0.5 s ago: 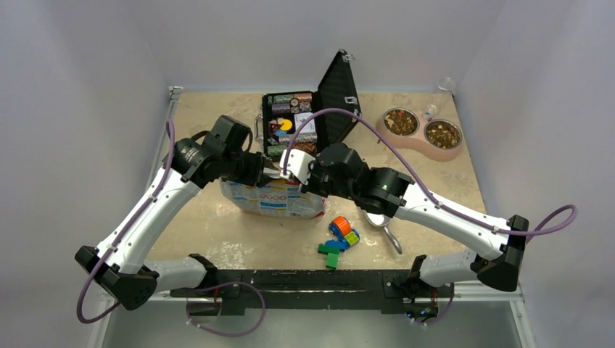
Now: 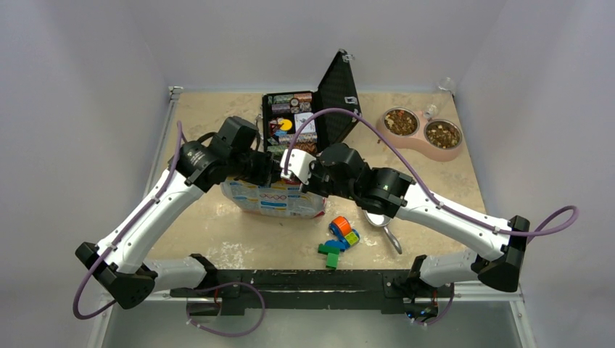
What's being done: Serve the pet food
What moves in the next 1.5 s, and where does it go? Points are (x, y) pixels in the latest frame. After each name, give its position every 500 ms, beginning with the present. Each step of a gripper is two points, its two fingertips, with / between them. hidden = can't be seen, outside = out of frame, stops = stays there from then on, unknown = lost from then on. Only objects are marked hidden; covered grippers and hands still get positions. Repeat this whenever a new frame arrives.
robot's left gripper: (289, 173)/(289, 173) (276, 184)/(282, 167) (251, 185)/(257, 165) (164, 136)/(176, 114)
robot's right gripper: (304, 175)/(304, 175) (304, 181)/(306, 172) (304, 188)/(315, 159) (381, 136)/(417, 120)

